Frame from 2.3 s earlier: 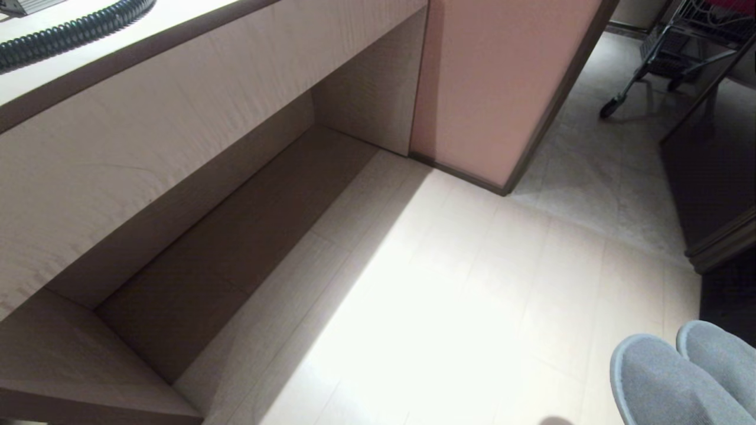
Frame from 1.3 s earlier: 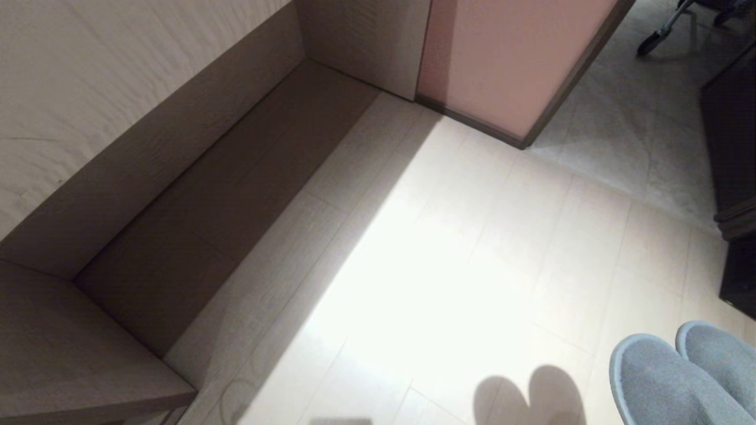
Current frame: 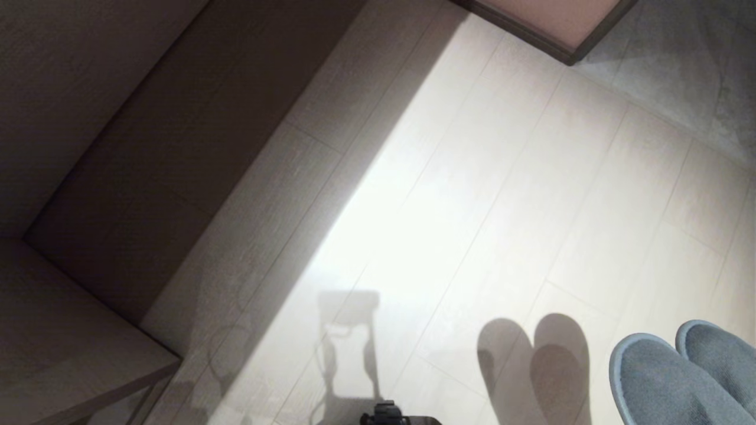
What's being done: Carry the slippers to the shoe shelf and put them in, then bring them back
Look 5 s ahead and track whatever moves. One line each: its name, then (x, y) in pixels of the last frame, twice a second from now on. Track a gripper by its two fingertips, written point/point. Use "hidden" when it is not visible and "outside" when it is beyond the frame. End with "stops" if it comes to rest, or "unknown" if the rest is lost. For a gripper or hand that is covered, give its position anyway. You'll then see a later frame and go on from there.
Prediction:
pair of gray slippers: (705, 398) (705, 398) (704, 398) (704, 397) (711, 385) (715, 315) (639, 164) (591, 133) (547, 120) (506, 108) (503, 101)
robot's right gripper: outside outside outside outside outside outside (662, 151)/(665, 150) (617, 43)/(619, 42) (566, 61)/(568, 61) (512, 101)/(514, 100) (501, 119)/(524, 96)

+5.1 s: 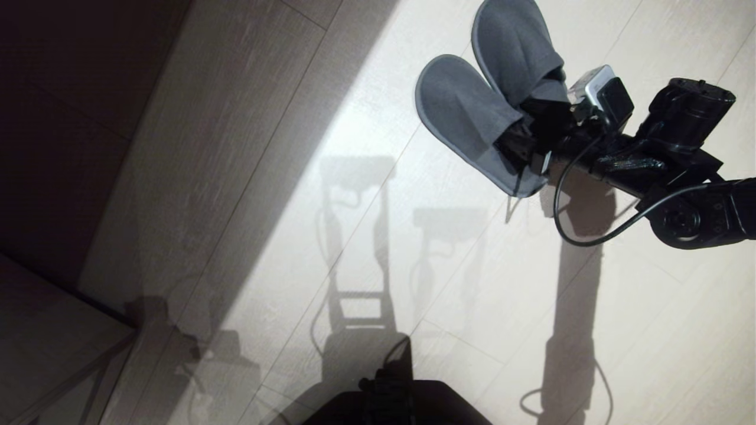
pair of gray slippers: (502, 100) (502, 100) (502, 100) (502, 100) (502, 100) (500, 104) (493, 116) (482, 135) (469, 161) (459, 184) (452, 205)
robot's right gripper: (498, 125)/(526, 97) (518, 140)/(561, 101) (625, 122)/(637, 113) outside outside outside outside stops

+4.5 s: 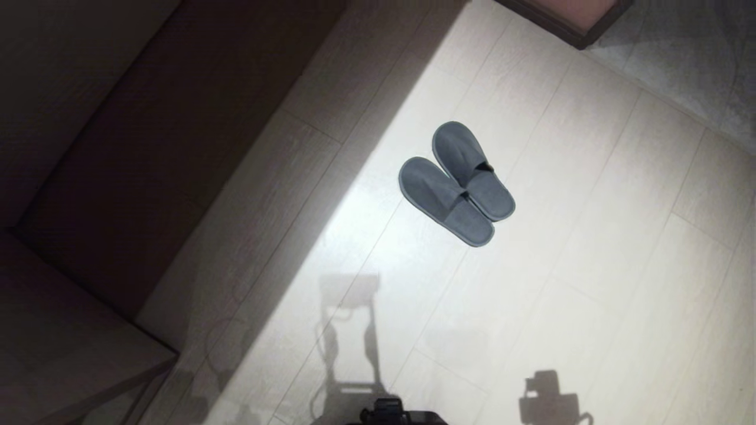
pair of gray slippers: (458, 185) (451, 206) (445, 226) (441, 245) (437, 264) (434, 282) (431, 300) (430, 319) (429, 336) (429, 338) (434, 342)

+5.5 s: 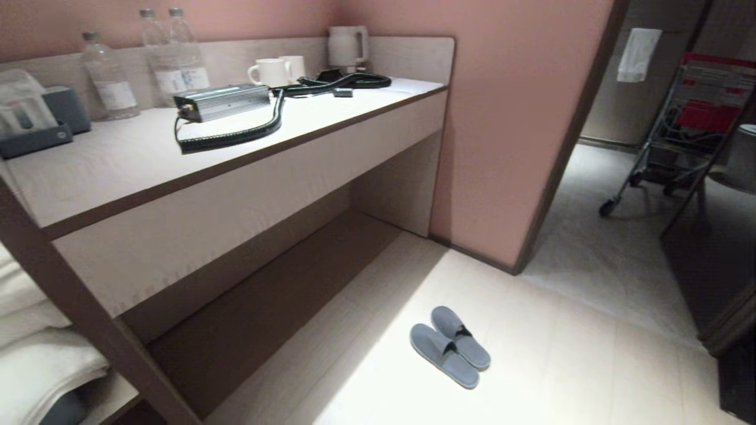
pair of gray slippers: (451, 347) (525, 377) (604, 420) hidden hidden hidden hidden hidden (652, 413) (634, 387) (615, 361)

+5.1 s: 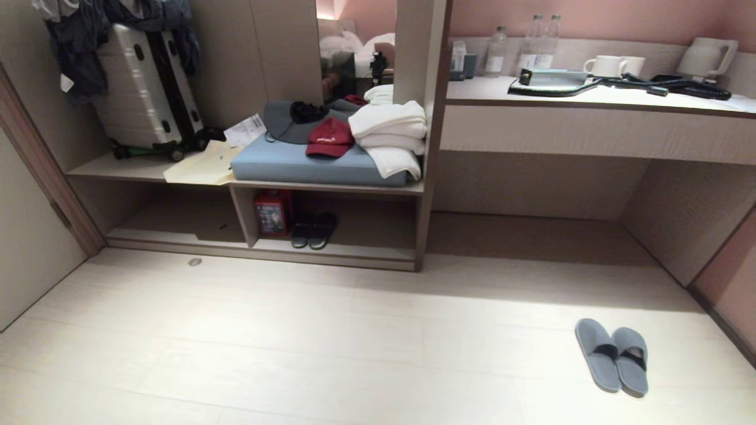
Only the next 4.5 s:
pair of gray slippers: (613, 358) (597, 334) (584, 313) (571, 295) (560, 279) (554, 271) (554, 271) (532, 264) (467, 246) (447, 242)

